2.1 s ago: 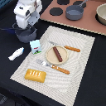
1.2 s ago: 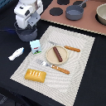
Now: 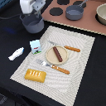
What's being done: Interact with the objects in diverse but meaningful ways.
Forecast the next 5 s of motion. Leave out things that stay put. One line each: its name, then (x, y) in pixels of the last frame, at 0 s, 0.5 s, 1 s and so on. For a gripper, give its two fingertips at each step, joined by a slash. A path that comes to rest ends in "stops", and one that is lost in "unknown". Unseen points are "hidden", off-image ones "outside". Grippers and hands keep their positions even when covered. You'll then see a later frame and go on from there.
gray two-handled pot: (33, 23) (41, 7) (51, 0) (54, 1) (54, 2) (53, 3) (53, 5) (53, 7) (54, 7) (55, 6) (56, 6)
gripper: (39, 14)/(39, 14) outside outside outside outside outside outside outside (58, 1)/(58, 1) outside outside

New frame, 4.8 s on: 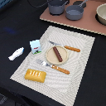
gripper: outside outside outside outside outside outside outside (57, 13)/(68, 7) (49, 24)/(61, 18) (40, 31)/(53, 26) (33, 35)/(47, 31)

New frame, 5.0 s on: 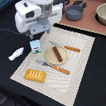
light blue milk carton: (36, 47) (36, 47) (35, 47) (33, 48) (32, 48) (33, 48) (45, 35) (54, 27) (62, 23) (65, 26) (64, 30)
gripper: (33, 35)/(47, 31) (30, 38)/(43, 34) (28, 41)/(42, 37) (26, 46)/(40, 41) (25, 48)/(37, 45) (28, 48)/(37, 45) (40, 35)/(49, 32) (51, 24)/(59, 21) (59, 23)/(66, 19) (63, 26)/(69, 22) (61, 30)/(67, 27)

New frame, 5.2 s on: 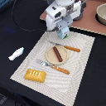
gripper: (60, 30)/(67, 27) (60, 29)/(71, 23) (56, 20)/(69, 15) (47, 17)/(61, 13) (36, 24)/(50, 20) (27, 35)/(39, 30) (18, 43)/(29, 37) (19, 44)/(25, 34) (20, 46)/(19, 35) (19, 47)/(10, 39) (18, 50)/(6, 44)

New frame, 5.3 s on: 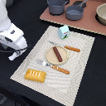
white and blue toy fish: (17, 54) (16, 53) (13, 51) (14, 51) (14, 51) (13, 49) (16, 41) (27, 33) (36, 30) (42, 33) (49, 33)
gripper: (18, 52)/(6, 46) (17, 53)/(6, 47) (15, 53)/(6, 49) (11, 52)/(9, 51) (12, 52)/(9, 51) (10, 50)/(7, 49) (14, 40)/(11, 39) (26, 31)/(23, 30) (36, 26)/(33, 25) (37, 31)/(36, 29) (42, 33)/(43, 30)

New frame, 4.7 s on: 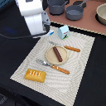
white and blue toy fish: (44, 34) (52, 33) (58, 32) (56, 33) (50, 30) (51, 25) (51, 25) (51, 26) (50, 27) (49, 30) (49, 30)
gripper: (38, 33)/(38, 31) (46, 31)/(47, 28) (55, 28)/(55, 26) (52, 30)/(52, 27) (46, 28)/(46, 26) (47, 23)/(47, 21) (50, 22)/(50, 20) (48, 23)/(48, 21) (46, 26)/(46, 24) (46, 30)/(45, 26) (49, 28)/(47, 20)

